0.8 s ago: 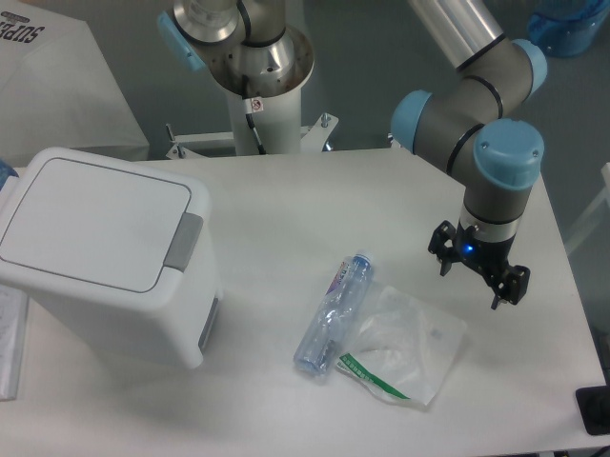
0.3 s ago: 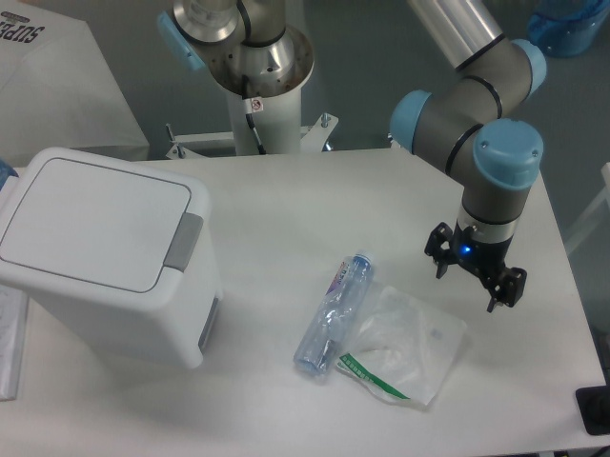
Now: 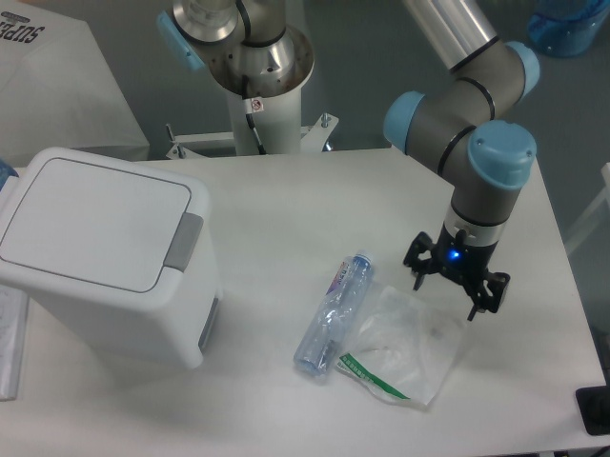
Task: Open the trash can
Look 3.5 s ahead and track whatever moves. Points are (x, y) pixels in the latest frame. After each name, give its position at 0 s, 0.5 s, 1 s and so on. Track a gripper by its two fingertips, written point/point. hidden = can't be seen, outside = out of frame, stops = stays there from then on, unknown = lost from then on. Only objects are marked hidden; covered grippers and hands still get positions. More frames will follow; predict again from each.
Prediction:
white trash can lid: (95, 223) (95, 223) (95, 223) (95, 223) (95, 223) (56, 197) (16, 171) (14, 171)
black two-finger gripper: (416, 289)/(470, 320) (354, 331)/(418, 348) (266, 323)/(332, 350) (202, 245)/(271, 283) (193, 246)/(260, 281) (189, 248)/(256, 282) (217, 265)/(289, 293) (254, 283)/(328, 306)

